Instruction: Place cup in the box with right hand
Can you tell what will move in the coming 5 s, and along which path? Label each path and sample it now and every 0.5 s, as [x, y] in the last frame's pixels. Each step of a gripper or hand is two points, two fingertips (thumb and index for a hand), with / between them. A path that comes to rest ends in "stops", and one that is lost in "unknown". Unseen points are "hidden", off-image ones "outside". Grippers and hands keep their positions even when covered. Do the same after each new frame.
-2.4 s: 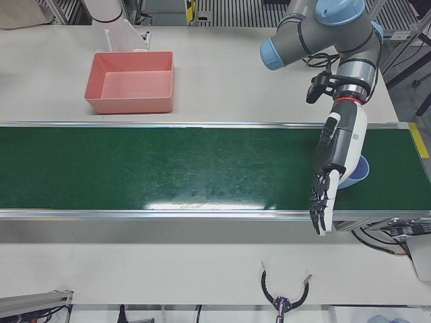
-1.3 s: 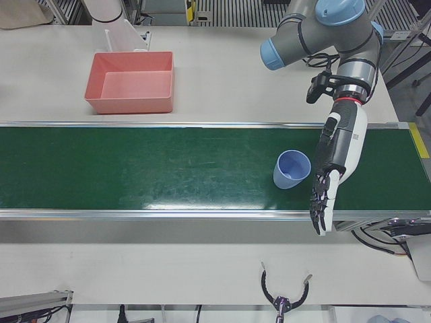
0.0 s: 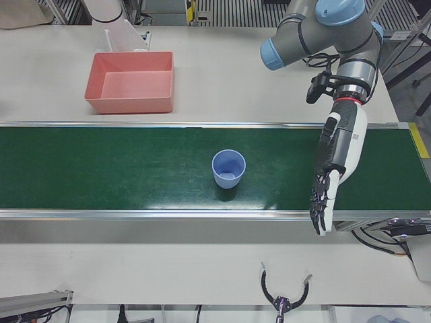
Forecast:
blue plastic cup: [228, 168] [201, 168] [174, 168] [147, 168] [121, 168] [95, 168] [70, 168] [44, 168] [19, 168] [5, 168] hidden

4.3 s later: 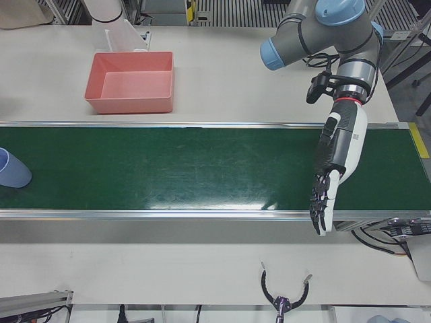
blue plastic cup: [5, 168] hidden hidden hidden hidden hidden hidden hidden hidden hidden [82, 57]

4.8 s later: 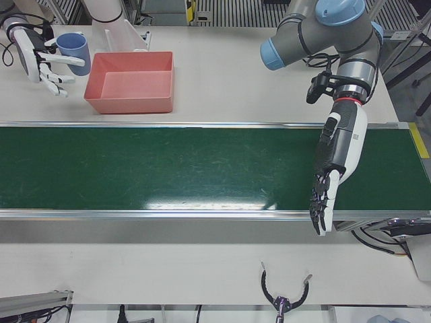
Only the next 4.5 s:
blue plastic cup: [75, 53] [93, 62] [112, 71] [126, 77] [126, 75] [119, 74] [113, 75] [109, 76] stops
left robot hand: [80, 34]/[84, 63] [85, 39]/[92, 72] [91, 44]/[101, 80] [88, 45]/[101, 86] [65, 40]/[81, 85] outside outside outside outside outside
black claw gripper: [263, 263]/[310, 275] [263, 263]/[310, 275] [263, 263]/[310, 275] [263, 263]/[310, 275] [262, 263]/[311, 275] [261, 262]/[311, 272] [261, 264]/[311, 273] [261, 268]/[310, 279] [258, 276]/[308, 289] [256, 283]/[306, 297]

